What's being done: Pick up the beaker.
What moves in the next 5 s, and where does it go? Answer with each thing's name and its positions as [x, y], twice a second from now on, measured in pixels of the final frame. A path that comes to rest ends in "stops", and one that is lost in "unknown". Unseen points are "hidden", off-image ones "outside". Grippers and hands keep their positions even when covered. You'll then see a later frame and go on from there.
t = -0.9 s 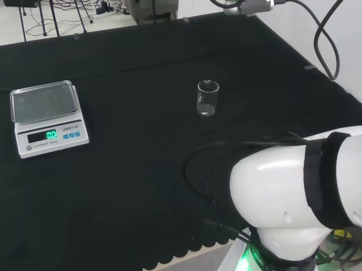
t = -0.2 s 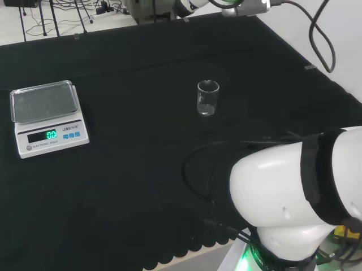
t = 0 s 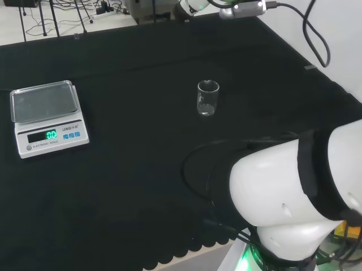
robot's hand: outside [195, 9] [206, 32] [206, 44] [201, 58] [199, 69] [199, 78] [202, 85] [200, 87] [203, 94] [201, 97]

